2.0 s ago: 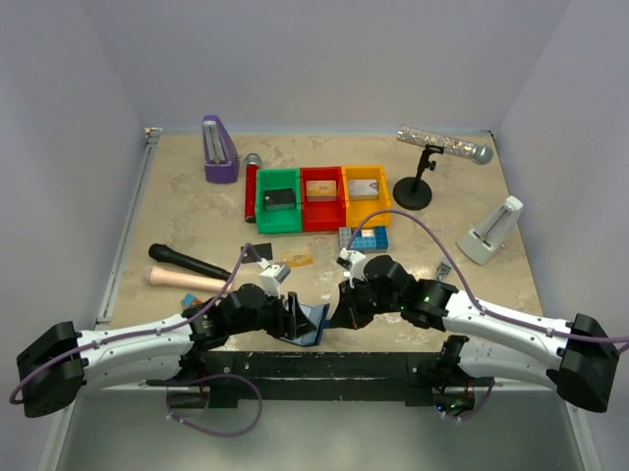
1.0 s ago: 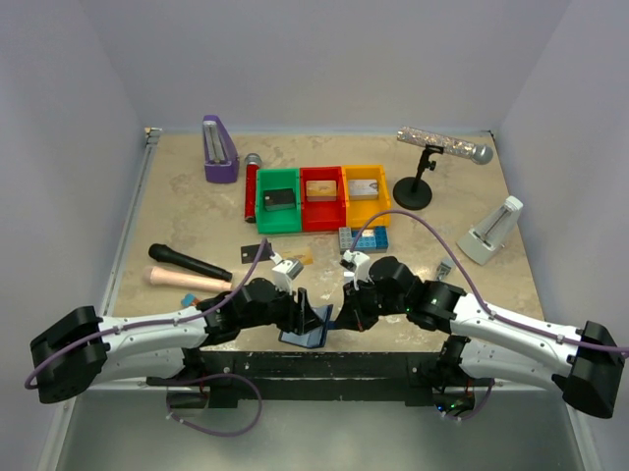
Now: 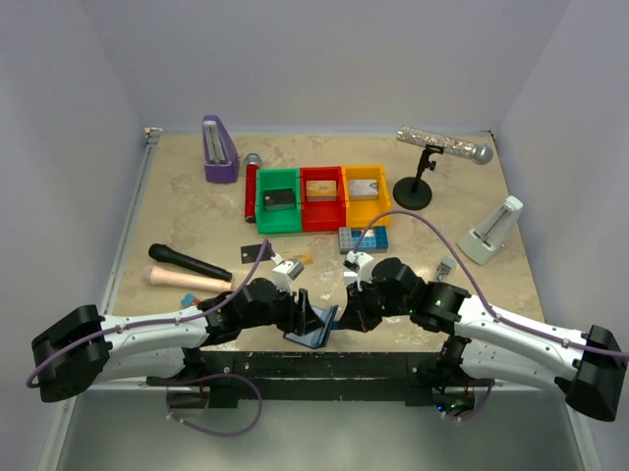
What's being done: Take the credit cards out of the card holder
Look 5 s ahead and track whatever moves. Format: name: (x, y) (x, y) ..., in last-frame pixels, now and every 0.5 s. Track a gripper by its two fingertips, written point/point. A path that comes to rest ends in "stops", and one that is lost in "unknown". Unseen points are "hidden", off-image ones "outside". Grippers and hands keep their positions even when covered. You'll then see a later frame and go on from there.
robot's left gripper: (311, 317)/(323, 323) (310, 317)/(325, 324) (310, 322)/(325, 329) (311, 324)/(324, 330) (304, 318)/(318, 323) (301, 316)/(315, 321) (288, 314)/(304, 319) (285, 311)/(300, 315) (307, 309)/(310, 309) (301, 316)/(302, 317) (301, 317)/(301, 317)
robot's right gripper: (340, 324)/(340, 324) (342, 325)/(342, 325) (342, 325)/(342, 325) (343, 325)/(343, 325) (345, 324)/(345, 324) (349, 323)/(349, 323) (355, 316)/(355, 316) (352, 303)/(363, 295) (324, 317)/(328, 316) (313, 317)/(319, 317) (314, 318)/(322, 318)

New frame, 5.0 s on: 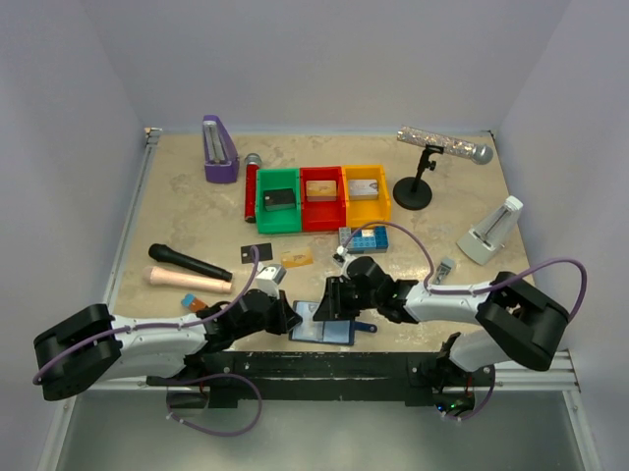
blue card holder: (322, 323) (322, 323) (322, 323) (320, 323) (317, 323) (312, 323) (306, 323) (304, 323) (304, 323) (306, 323) (310, 324)
silver credit card: (308, 322) (308, 322) (308, 322) (308, 321) (308, 321) (304, 321) (298, 321) stops
robot's left gripper: (301, 317)/(301, 317) (301, 317)/(301, 317) (300, 318)/(300, 318) (299, 318)/(299, 318) (299, 318)/(299, 318) (293, 318)/(296, 318) (287, 316)/(298, 318) (280, 313)/(295, 316) (267, 316)/(280, 317) (274, 318)/(278, 319) (278, 320)/(279, 321)
robot's right gripper: (314, 318)/(321, 317) (316, 318)/(326, 318) (312, 318)/(321, 318) (309, 318)/(317, 318) (309, 317)/(313, 318) (309, 317)/(312, 318) (307, 318)/(311, 319) (305, 318)/(310, 319) (301, 316)/(308, 317) stops

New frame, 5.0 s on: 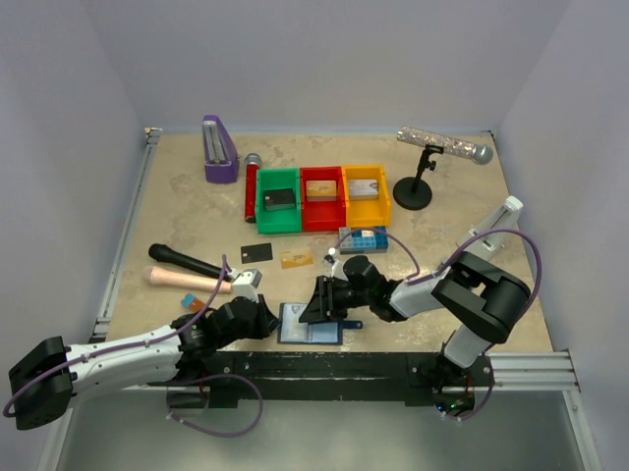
silver credit card: (299, 322) (300, 322) (302, 321) (304, 319) (306, 319) (307, 320) stops

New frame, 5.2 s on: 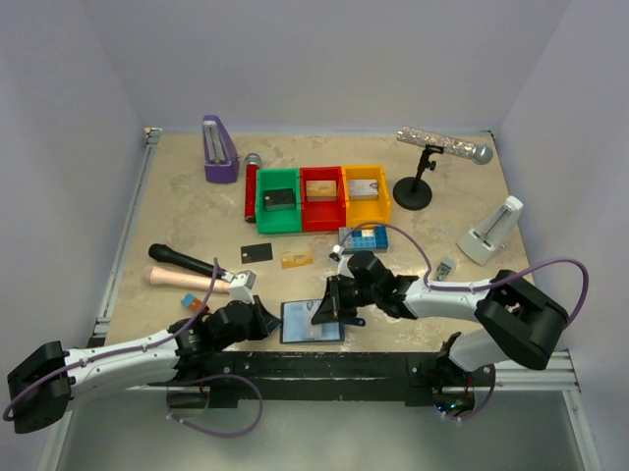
blue card holder: (313, 321) (324, 315) (325, 314) (323, 321) stops
silver credit card: (313, 319) (327, 314) (329, 311) (324, 306) (313, 294) (310, 304) (313, 320) (321, 344) (324, 347) (326, 347) (329, 344)
robot's left gripper: (279, 320)/(279, 320) (275, 318)/(275, 318) (270, 316)/(270, 316) (279, 309)/(294, 309) (303, 299)/(309, 306) (307, 306)/(307, 306) (313, 329)/(313, 329) (312, 352)/(312, 352) (316, 352)/(316, 352) (318, 351)/(318, 351) (308, 326)/(315, 343)
robot's right gripper: (313, 321)/(313, 321) (327, 316)/(327, 316) (331, 314)/(331, 314) (327, 305)/(327, 305) (314, 297)/(314, 297) (308, 302)/(310, 301) (326, 311)/(333, 300) (338, 326)/(343, 315) (335, 333)/(337, 325) (330, 334)/(331, 331) (334, 330)/(334, 330)

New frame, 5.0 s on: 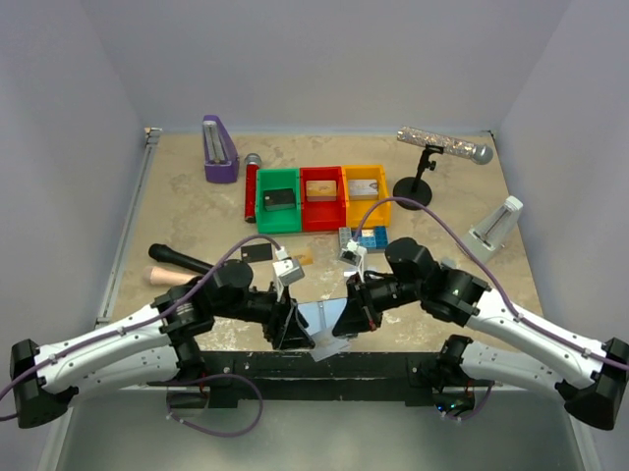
blue card holder: (323, 321) (323, 321) (323, 321) (321, 322) (321, 322) (321, 322) (321, 322) (321, 322) (316, 322) (307, 323) (301, 324)
silver credit card: (329, 344) (358, 294) (363, 294) (361, 296) (361, 298) (361, 299) (361, 299) (361, 299) (361, 299) (361, 299) hidden
robot's left gripper: (308, 326)/(315, 343) (274, 297)/(290, 309) (271, 299)/(288, 309) (277, 300)/(293, 310) (278, 302)/(294, 311) (278, 304)/(294, 312) (270, 299)/(294, 310) (272, 307)/(295, 313) (274, 306)/(294, 312) (277, 310)/(296, 316) (290, 323)/(309, 329)
robot's right gripper: (334, 330)/(334, 330) (365, 284)/(365, 284) (373, 285)/(373, 285) (369, 289)/(369, 289) (367, 290)/(371, 290) (369, 288)/(379, 290) (363, 295)/(376, 293) (361, 318)/(375, 317) (362, 317)/(363, 317) (345, 318)/(345, 318) (335, 318)/(335, 318)

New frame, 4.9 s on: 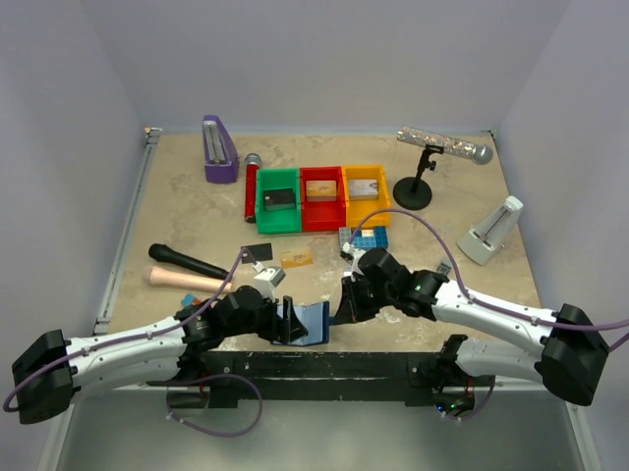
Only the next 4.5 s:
robot's left gripper: (288, 325)/(306, 331) (299, 316)/(318, 322) (300, 317)/(317, 322) (299, 313)/(308, 315) (296, 311)/(304, 313) (312, 315)/(319, 318) (294, 305)/(312, 311) (271, 319)/(293, 320) stops

